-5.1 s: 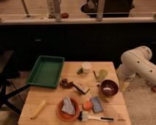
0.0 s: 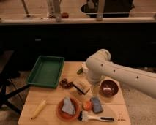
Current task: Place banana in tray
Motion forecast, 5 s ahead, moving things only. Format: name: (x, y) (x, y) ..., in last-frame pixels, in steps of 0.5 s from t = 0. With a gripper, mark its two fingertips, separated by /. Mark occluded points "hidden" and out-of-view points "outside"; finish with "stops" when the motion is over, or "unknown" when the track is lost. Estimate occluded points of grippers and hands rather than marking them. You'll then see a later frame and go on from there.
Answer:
robot's right gripper: (94, 96)/(86, 79) (90, 96)/(81, 80) (84, 97)/(74, 82) (79, 98)/(69, 83) (72, 100)/(62, 85) (68, 101)/(58, 86) (63, 102)/(54, 88) (58, 104)/(49, 90) (56, 106)/(48, 92) (54, 108)/(47, 94) (54, 108)/(47, 94)

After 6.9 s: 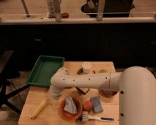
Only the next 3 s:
robot's right gripper: (54, 109)/(47, 94) (51, 109)/(43, 94) (50, 108)/(41, 94) (47, 107)/(38, 93) (45, 107)/(34, 94) (46, 108)/(36, 96) (46, 110)/(36, 97)

